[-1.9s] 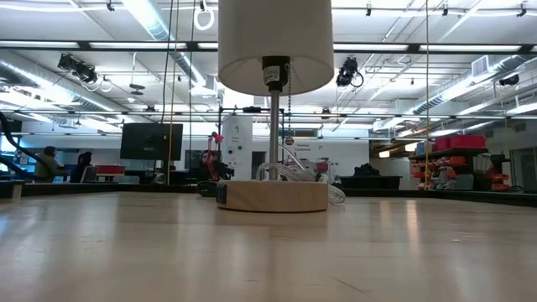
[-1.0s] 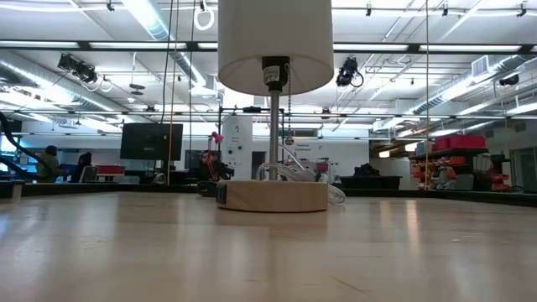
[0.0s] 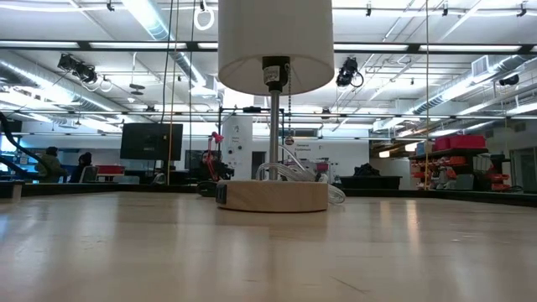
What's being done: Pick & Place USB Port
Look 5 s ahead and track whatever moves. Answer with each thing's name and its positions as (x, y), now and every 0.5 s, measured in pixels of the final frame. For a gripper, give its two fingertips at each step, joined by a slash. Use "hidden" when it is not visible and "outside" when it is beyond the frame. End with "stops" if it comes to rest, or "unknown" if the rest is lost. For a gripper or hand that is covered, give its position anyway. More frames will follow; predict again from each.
robot's left gripper: outside outside outside outside outside (152, 32)/(152, 32) (159, 120)/(160, 122) (181, 162)/(181, 162) (200, 167)/(201, 171) (218, 165)/(220, 174) (218, 172)/(221, 181)
robot's right gripper: outside outside outside outside outside outside outside outside/(507, 35) outside/(463, 19) outside outside

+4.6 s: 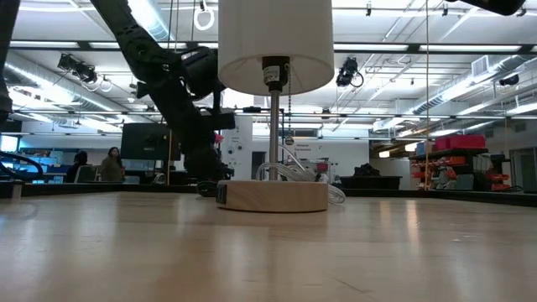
black bundled USB cable: (221, 188) (220, 188) (218, 189) (201, 164) (180, 133) (30, 49) hidden hidden hidden hidden hidden
robot's left gripper: (219, 168)/(221, 178) (218, 174)/(221, 182) (216, 186)/(220, 193) (222, 180)/(222, 180) (176, 125)/(176, 125) (10, 38)/(9, 38) outside outside outside outside outside

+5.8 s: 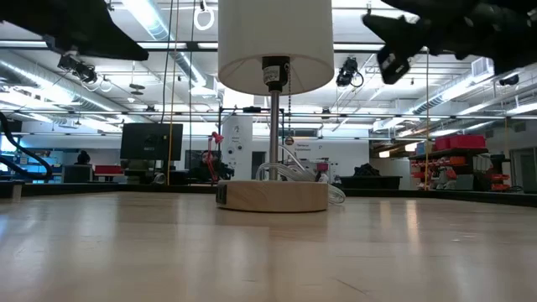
robot's left gripper: (143, 57)/(146, 57) (153, 82)/(157, 83) (152, 98)/(157, 100) (141, 139)/(145, 140) (122, 150)/(125, 146) (128, 110)/(129, 103) (138, 70)/(137, 62) (144, 73)/(143, 65) (147, 77)/(147, 70) stops
robot's right gripper: outside/(364, 19) (415, 15)/(399, 30) (404, 43)/(390, 57) (403, 49)/(389, 64) (424, 6)/(411, 22) outside outside (448, 31)/(432, 40) (419, 76)/(411, 82) (414, 80)/(408, 86) (414, 79)/(408, 85)

